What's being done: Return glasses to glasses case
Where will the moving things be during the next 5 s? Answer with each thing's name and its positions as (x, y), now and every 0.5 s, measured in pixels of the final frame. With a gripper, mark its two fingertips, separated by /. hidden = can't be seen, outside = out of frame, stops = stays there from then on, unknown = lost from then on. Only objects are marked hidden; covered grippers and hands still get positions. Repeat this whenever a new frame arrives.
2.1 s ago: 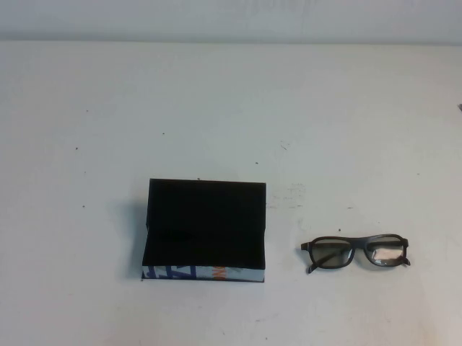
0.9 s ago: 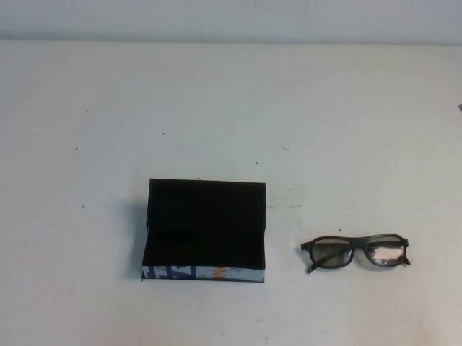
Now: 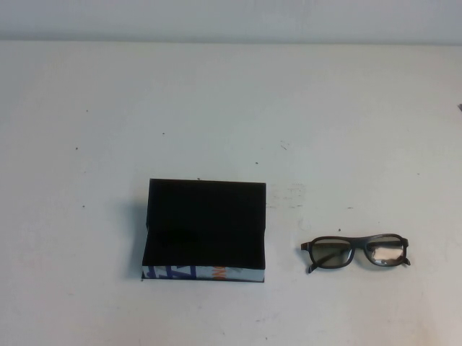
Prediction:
robot's right gripper: outside outside outside outside (448, 282)/(448, 282) (381, 300)/(381, 299) (376, 277)/(374, 254) (369, 277)/(364, 249) (364, 270)/(358, 245) stops

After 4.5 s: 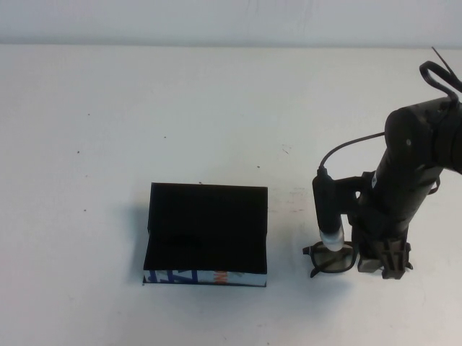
black-framed glasses: (358, 256) (358, 254) (359, 253) (359, 252) (359, 257) (359, 260) (359, 261) (358, 258) (358, 258) (364, 265) (291, 249)
robot's right gripper: (365, 269)/(360, 245) (366, 269)/(360, 245) (363, 267)/(358, 243) (367, 274)/(361, 247) (365, 253)/(360, 225) (369, 255)/(364, 229) (366, 261)/(361, 236) (361, 267)/(356, 241) (363, 265)/(360, 253) (364, 274)/(363, 269) (286, 255)/(285, 249)

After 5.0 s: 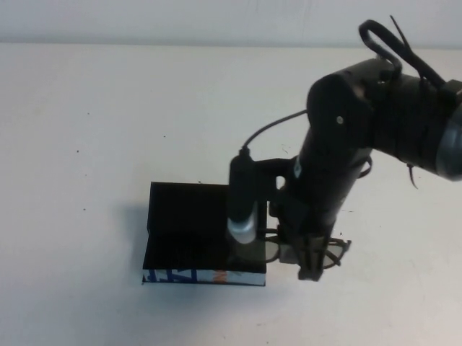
black-framed glasses: (291, 249) (263, 250) (234, 252) (212, 254) (212, 257) (212, 257) (211, 258) (210, 260) stops
robot's right gripper: (286, 255)/(285, 249) (206, 247)/(205, 242) (207, 251)/(207, 246) (210, 259)/(210, 253) (210, 262)/(210, 257) (209, 262)/(209, 257) (208, 261)/(208, 256) (207, 262)/(208, 256) (209, 266)/(209, 261) (210, 269)/(210, 248) (218, 227)/(223, 211)

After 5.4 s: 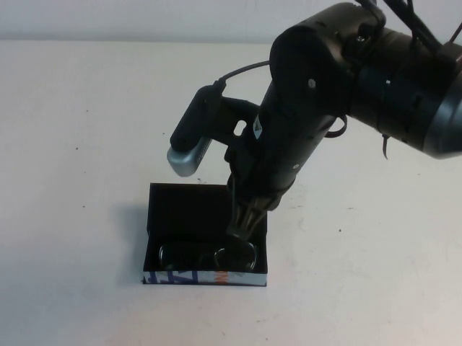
black-framed glasses: (207, 257) (207, 257) (207, 257) (207, 257) (207, 257) (209, 260) (210, 263) (210, 264) (208, 268) (206, 271) (205, 270)
black glasses case with patterned side: (206, 234) (206, 234) (206, 234) (206, 234) (206, 235) (208, 237) (209, 241) (209, 241) (208, 245) (205, 248) (204, 248)
robot's left gripper: outside outside outside outside (179, 315)/(179, 315) (194, 296)/(194, 296) (196, 292)/(196, 292) (201, 296)/(201, 296) (202, 301)/(202, 301) stops
robot's right gripper: (243, 207)/(243, 207) (226, 205)/(226, 205) (223, 195)/(223, 194) (238, 179)/(238, 179) (240, 169)/(240, 169) (219, 164)/(219, 164) (208, 166)/(208, 166) (213, 175)/(213, 175) (218, 190)/(218, 190) (211, 198)/(211, 198) (193, 192)/(193, 192)

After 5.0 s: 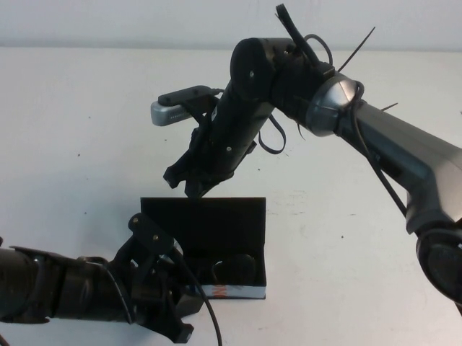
black glasses case with patterned side: (204, 248) (204, 247) (202, 254) stops
robot's left gripper: (202, 302)/(202, 302) (202, 301)/(202, 302) (202, 301)/(202, 301) (202, 300)/(202, 300) (192, 319)/(192, 319) (191, 298)/(191, 298) (55, 198)/(56, 198) outside outside outside outside
robot's right gripper: (193, 192)/(193, 192) (203, 189)/(203, 189) (210, 218)/(210, 218) (213, 269)/(213, 269) (221, 273)/(221, 273) (220, 280)/(220, 280) (214, 240)/(214, 240) (275, 265)/(275, 265) outside (427, 255)/(427, 255) outside

